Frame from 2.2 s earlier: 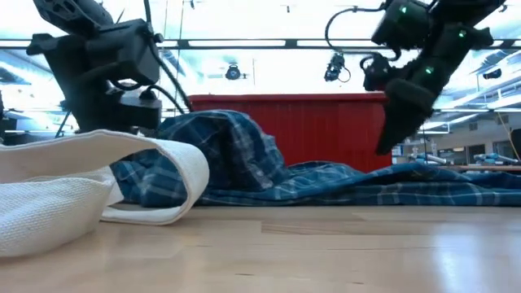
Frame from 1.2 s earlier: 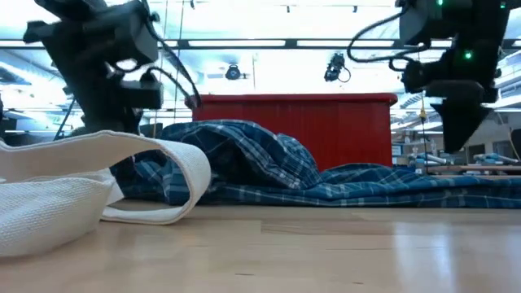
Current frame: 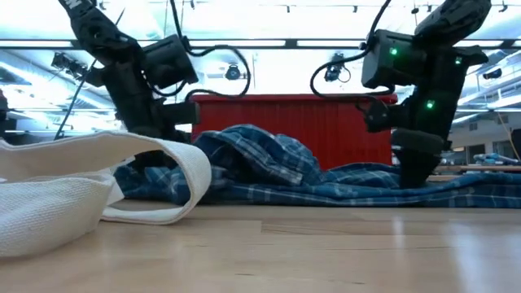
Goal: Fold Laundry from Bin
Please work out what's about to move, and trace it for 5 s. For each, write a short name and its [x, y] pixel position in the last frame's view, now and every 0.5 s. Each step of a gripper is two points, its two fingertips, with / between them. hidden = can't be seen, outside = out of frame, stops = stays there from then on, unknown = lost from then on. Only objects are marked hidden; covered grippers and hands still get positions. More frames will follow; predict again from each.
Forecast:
blue plaid pajama pants: [295, 176] [291, 176] [290, 176] [290, 176] [290, 175] [290, 175] [290, 176] [286, 173] [278, 167] [271, 161] [267, 155]
robot's left gripper: [180, 194]/[170, 202] [148, 161]/[139, 168] [185, 56]/[178, 49] [200, 138]/[198, 142] [170, 172]/[167, 182] [194, 119]/[187, 122] [216, 103]/[204, 112] [243, 138]/[217, 163] [244, 139]/[234, 154] [238, 70]/[238, 70] [236, 46]/[235, 46]
robot's right gripper: [415, 205]/[418, 199] [446, 160]/[450, 158] [376, 61]/[376, 75] [363, 142]/[366, 141] [414, 195]/[417, 185] [385, 143]/[392, 141] [376, 137]/[382, 137] [371, 139]/[377, 138] [367, 133]/[373, 133] [339, 102]/[341, 101] [284, 103]/[290, 94]

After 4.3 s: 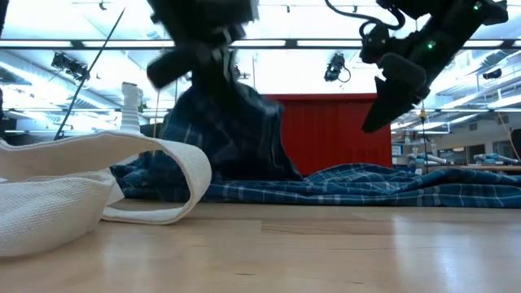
blue plaid pajama pants: [273, 163] [269, 157] [265, 152] [260, 146] [260, 146] [260, 146] [260, 146] [260, 140] [278, 137] [287, 140] [296, 143]
robot's left gripper: [240, 101]/[240, 102] [236, 46]/[236, 47] [236, 49]/[236, 49] [238, 49]/[238, 49] [239, 47]/[239, 47] [241, 45]/[241, 45] [237, 48]/[237, 48] [237, 33]/[237, 33] [259, 10]/[259, 10] [264, 4]/[264, 4] [315, 34]/[315, 34]
robot's right gripper: [363, 129]/[367, 129] [304, 87]/[305, 82] [278, 107]/[296, 96] [261, 116]/[282, 110] [245, 108]/[267, 104] [248, 140]/[267, 133] [264, 158]/[271, 149] [287, 88]/[288, 85] [307, 27]/[308, 25] [317, 41]/[318, 39] [342, 55]/[342, 52]

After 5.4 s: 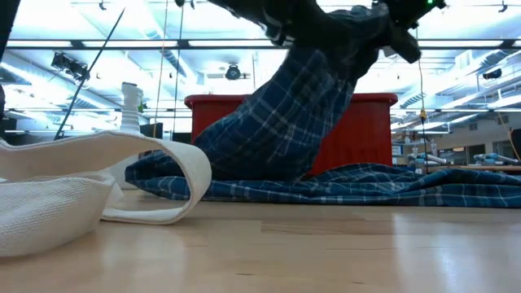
blue plaid pajama pants: [308, 145] [319, 153] [328, 154] [337, 155] [346, 158] [360, 161] [367, 165] [358, 169] [332, 174] [324, 177] [324, 177]
robot's left gripper: [353, 38]/[354, 38] [392, 48]/[392, 48] outside [402, 15]/[403, 15] [408, 60]/[419, 52] [384, 74]/[394, 70] [283, 135]/[280, 139] [241, 173]/[238, 177] [193, 187]/[186, 192] [185, 125]/[181, 124] [198, 137]/[191, 140]
robot's right gripper: [356, 52]/[356, 49] [374, 61]/[373, 58] [389, 27]/[389, 25] [401, 33]/[400, 30] [408, 46]/[406, 37] [416, 64]/[411, 54] [447, 102]/[430, 86] [465, 110]/[442, 93] [469, 111]/[447, 97] [453, 109]/[435, 93] [400, 99]/[388, 97]

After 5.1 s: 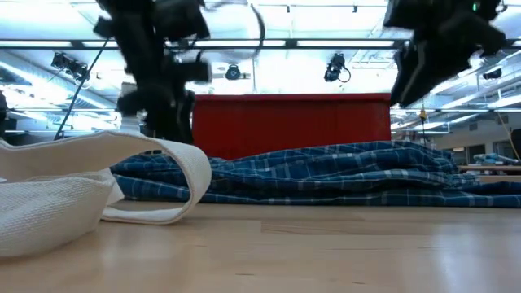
robot's left gripper: [191, 153]/[184, 158] [186, 162]/[180, 169] [185, 162]/[178, 169] [184, 151]/[176, 157] [185, 137]/[179, 142] stops
robot's right gripper: [404, 115]/[391, 113] [423, 192]/[402, 172] [426, 177]/[402, 162] [410, 201]/[390, 173] [411, 202]/[405, 194] [407, 146]/[406, 145] [432, 149]/[424, 145] [452, 167]/[443, 163] [458, 157]/[448, 154] [485, 169]/[470, 164] [514, 153]/[483, 146]

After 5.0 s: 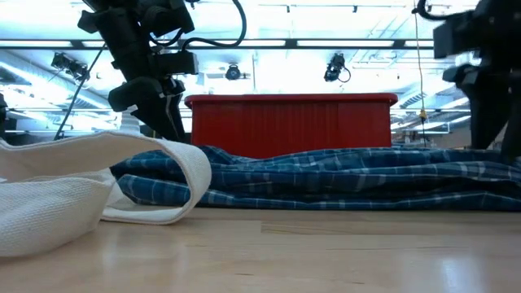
blue plaid pajama pants: [331, 180] [331, 180] [322, 182] [316, 182] [316, 182] [316, 182] [316, 182] [316, 182] [321, 176] [328, 168] [331, 169]
robot's left gripper: [184, 138]/[177, 143] [220, 143]/[215, 148] [202, 188]/[199, 196] [194, 156]/[190, 162] [192, 146]/[186, 151] [192, 145]/[186, 150] [192, 145]/[186, 150] [192, 145]/[186, 150] [193, 145]/[187, 150] [205, 137]/[201, 142] [177, 146]/[167, 149]
robot's right gripper: [514, 153]/[483, 146] outside/[504, 137] outside/[507, 138] [462, 162]/[443, 141] [466, 181]/[437, 152] [459, 188]/[437, 166] [457, 183]/[444, 172] [453, 180]/[448, 175] [450, 143]/[448, 142] [429, 96]/[428, 94] [470, 119]/[468, 118]

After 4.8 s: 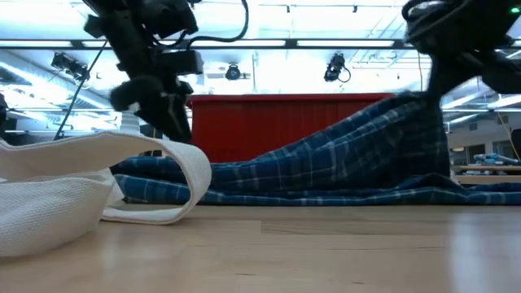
blue plaid pajama pants: [329, 167] [335, 172] [341, 176] [334, 178] [327, 179] [327, 180] [325, 180] [324, 180] stops
robot's left gripper: [188, 140]/[179, 144] [195, 152]/[186, 155] [211, 191]/[200, 198] [173, 180]/[159, 187] [183, 127]/[175, 129] [198, 162]/[188, 164] [188, 194]/[176, 199] [197, 159]/[186, 161] [231, 181]/[221, 183] [224, 198]/[210, 200] [235, 157]/[223, 160]
robot's right gripper: [436, 103]/[435, 101] [517, 136]/[514, 135] outside outside [432, 129]/[427, 118] [419, 170]/[417, 164] [420, 163]/[420, 161] [377, 145]/[381, 144] [359, 188]/[363, 186] [344, 166]/[348, 164] [354, 153]/[356, 153]

